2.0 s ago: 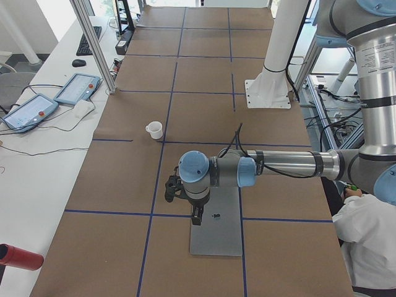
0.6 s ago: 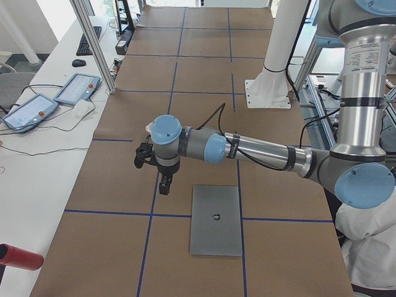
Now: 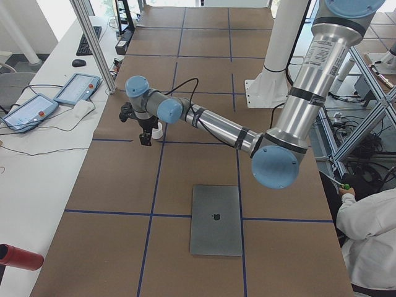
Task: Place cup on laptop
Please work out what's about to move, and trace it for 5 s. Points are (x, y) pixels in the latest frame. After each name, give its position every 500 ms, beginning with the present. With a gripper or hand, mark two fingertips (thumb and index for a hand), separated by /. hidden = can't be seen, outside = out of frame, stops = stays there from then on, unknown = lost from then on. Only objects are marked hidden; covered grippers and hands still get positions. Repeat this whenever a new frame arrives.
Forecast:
white cup with handle: (155, 130) (155, 130) (155, 130) (155, 130) (152, 131) (147, 132) (148, 140) (162, 164) (178, 187) (197, 210) (208, 218)
black robot gripper: (145, 145)/(147, 142) (137, 135)/(139, 132) (134, 130)/(135, 127) (140, 135)/(141, 132) (140, 138)/(141, 135) (135, 138)/(136, 136) (135, 146)/(136, 144) (147, 170)/(148, 167) (161, 194)/(162, 192) (181, 220)/(182, 217) (193, 228)/(194, 225)

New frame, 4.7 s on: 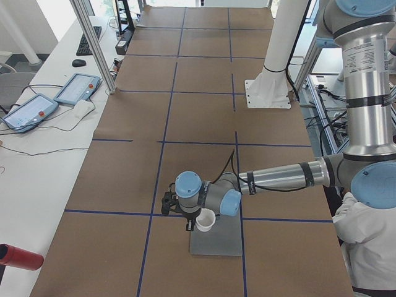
white cup with handle: (205, 220) (210, 216) stops
black robot gripper: (189, 231)/(190, 228) (196, 226)/(197, 223) (199, 224)/(199, 220) (198, 223)/(199, 218) (194, 221)/(195, 215) (190, 219)/(191, 213) (194, 221)/(195, 216) (197, 224)/(198, 218) stops
human hand: outside (338, 191)/(341, 186) (339, 190)/(341, 186) (340, 189)/(342, 186) (338, 188)/(342, 184) (337, 186)/(342, 183) (338, 185)/(342, 182) (338, 184)/(342, 181) (341, 183)/(344, 180) stops

